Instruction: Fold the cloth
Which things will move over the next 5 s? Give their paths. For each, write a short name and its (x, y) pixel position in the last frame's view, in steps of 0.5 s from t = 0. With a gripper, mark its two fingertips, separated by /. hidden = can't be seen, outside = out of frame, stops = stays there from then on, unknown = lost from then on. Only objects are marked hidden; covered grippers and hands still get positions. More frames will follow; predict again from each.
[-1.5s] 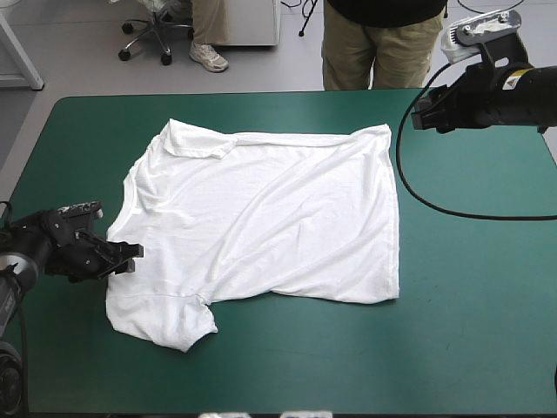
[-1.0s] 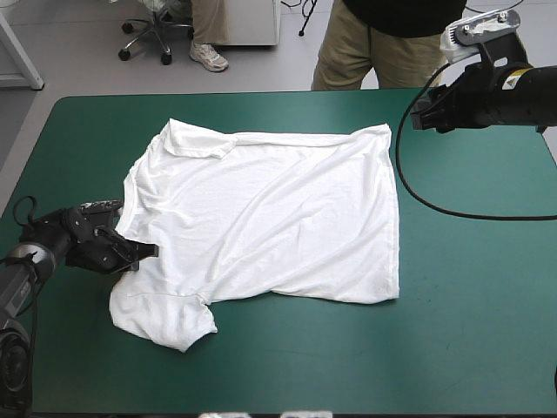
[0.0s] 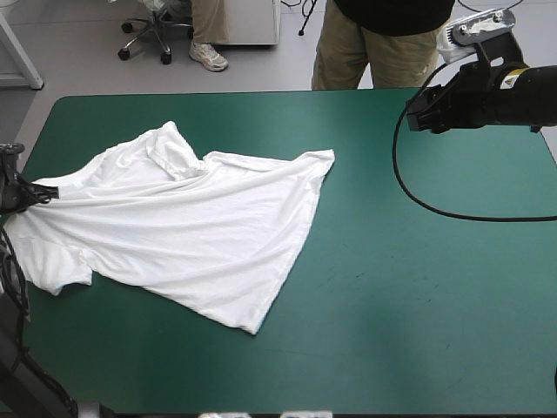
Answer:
white T-shirt: (180, 223) (168, 221) (156, 219) (144, 218) stops
left gripper: (46, 199)/(44, 202) (46, 176)/(40, 180) (47, 153)/(37, 157) (48, 132)/(34, 137) (112, 213)/(95, 221) (175, 295)/(156, 305) (195, 324)/(180, 332) (189, 322)/(184, 325) stops
right gripper: (430, 91)/(437, 131) (429, 94)/(437, 132) (429, 97)/(437, 134) (428, 100)/(437, 136) (424, 100)/(434, 136) (420, 100)/(430, 136) (394, 112)/(405, 142) (355, 130)/(366, 151) (325, 147)/(337, 163) (300, 170)/(311, 183) (289, 176)/(297, 188)

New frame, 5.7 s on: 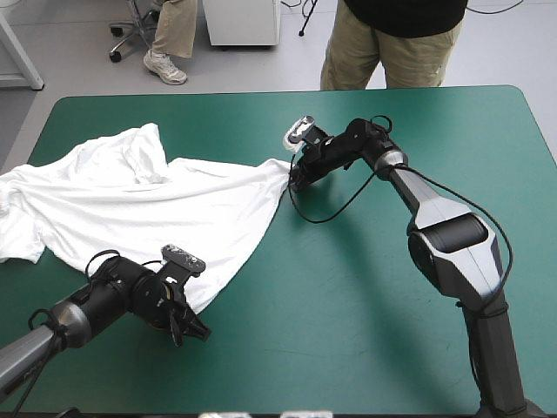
white T-shirt: (144, 218) (150, 209) (181, 176) (220, 138) (239, 109) (257, 79) (270, 90) (273, 142) (276, 170) (272, 210) (274, 219)
left gripper: (188, 320)/(184, 323) (181, 287)/(177, 290) (129, 175)/(126, 178) (82, 81)/(78, 84) outside outside outside (180, 144)/(177, 145) (178, 225)/(175, 227) (163, 293)/(160, 295) (171, 309)/(166, 315)
right gripper: (292, 180)/(294, 184) (296, 149)/(299, 152) (322, 79)/(325, 83) (353, 14)/(356, 18) outside outside outside (378, 137)/(381, 139) (392, 212)/(394, 215) (403, 288)/(405, 291) (405, 310)/(408, 317)

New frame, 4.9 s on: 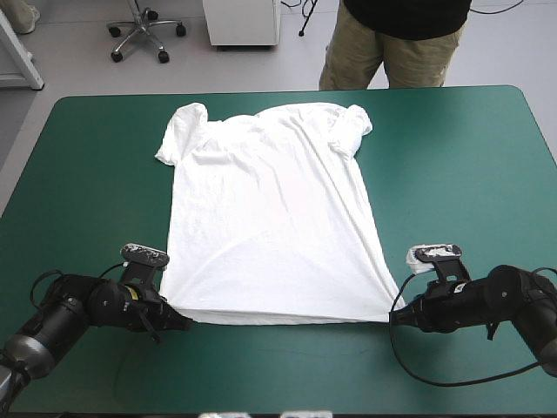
white T-shirt: (274, 219) (274, 220) (274, 223) (274, 224) (274, 224) (274, 224) (274, 224) (274, 224) (274, 222) (278, 204) (277, 177)
left gripper: (171, 310)/(168, 313) (172, 301)/(160, 319) (159, 215)/(151, 239) (169, 174)/(159, 187) (179, 181)/(164, 185) (181, 187)/(167, 190) (181, 187)/(174, 189) (182, 187)/(178, 188) (180, 184)/(177, 185) (160, 133)/(158, 135) (135, 94)/(133, 96)
right gripper: (404, 312)/(406, 314) (408, 299)/(414, 323) (418, 224)/(426, 253) (413, 194)/(421, 221) (408, 189)/(415, 216) (390, 184)/(401, 204) (364, 180)/(380, 190) (357, 176)/(365, 177) (361, 175)/(365, 176) (382, 125)/(386, 127) (410, 90)/(413, 92)

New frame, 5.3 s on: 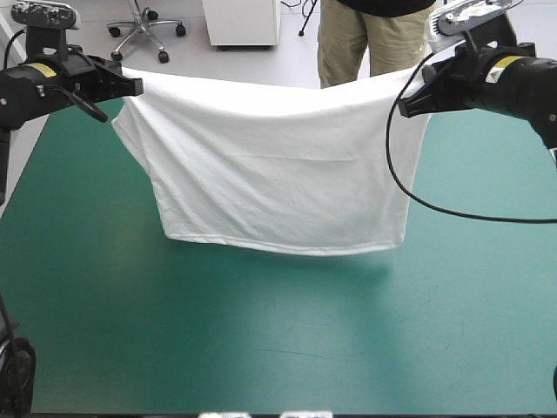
white T-shirt: (277, 163) (276, 113) (273, 81) (286, 151) (282, 177) (287, 206) (288, 211) (288, 215) stops
left gripper: (122, 72)/(119, 76) (137, 41)/(135, 44) (140, 47)/(138, 51) (170, 153)/(168, 156) (171, 217)/(168, 220) (166, 249)/(163, 253) (170, 229)/(164, 244) (174, 210)/(165, 235) stops
right gripper: (425, 71)/(427, 74) (408, 39)/(411, 43) (402, 45)/(404, 48) (387, 148)/(390, 151) (394, 213)/(397, 216) (411, 246)/(414, 251) (424, 210)/(428, 224) (437, 174)/(442, 197) (432, 180)/(436, 195) (422, 196)/(425, 200) (387, 180)/(390, 182)

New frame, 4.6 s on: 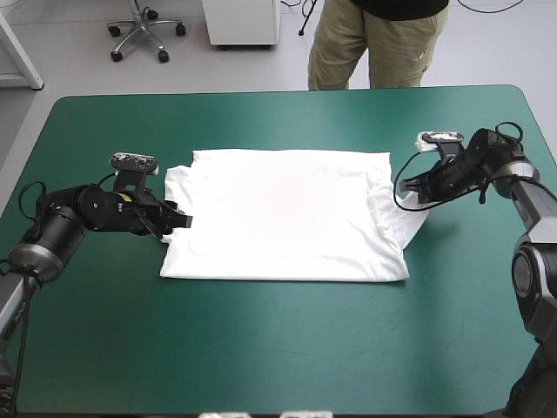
left gripper: (176, 206)/(166, 233) (176, 208)/(167, 235) (173, 207)/(165, 234) (164, 204)/(155, 224) (163, 213)/(155, 219) (169, 211)/(165, 214) (185, 209)/(182, 212) (230, 234)/(220, 236) (199, 239)/(185, 255) (182, 253)/(171, 269) (179, 262)/(171, 273)
right gripper: (420, 199)/(424, 200) (377, 184)/(380, 185) (337, 202)/(346, 202) (336, 197)/(353, 197) (342, 184)/(358, 186) (342, 185)/(359, 187) (342, 186)/(359, 187) (342, 186)/(359, 188) (371, 202)/(385, 218) (387, 229)/(399, 253) (391, 237)/(403, 263)

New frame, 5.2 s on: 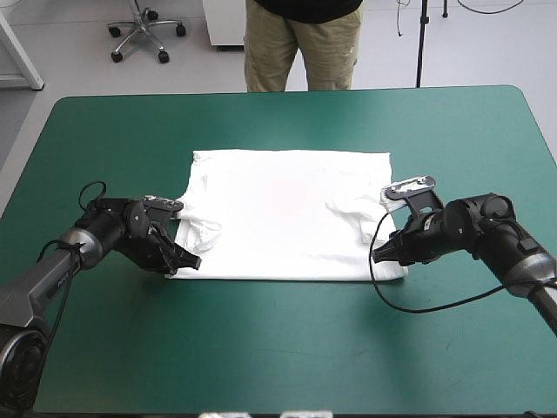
white T-shirt: (287, 216) (287, 216) (287, 216) (288, 222) (288, 227) (291, 215) (291, 202) (290, 198) stops
left gripper: (178, 264)/(171, 274) (175, 271)/(171, 273) (175, 271)/(171, 274) (169, 273)/(165, 276) (163, 275)/(159, 278) (171, 242)/(167, 245) (190, 195)/(187, 197) (200, 175)/(196, 178) (229, 145)/(219, 165) (274, 191)/(262, 195) (287, 202)/(281, 204)
right gripper: (393, 238)/(405, 264) (407, 255)/(419, 274) (394, 274)/(398, 278) (404, 279)/(408, 282) (414, 283)/(417, 286) (417, 248)/(421, 251) (408, 197)/(411, 200) (398, 178)/(404, 181) (423, 154)/(439, 159) (425, 169)/(442, 174) (393, 186)/(405, 192)

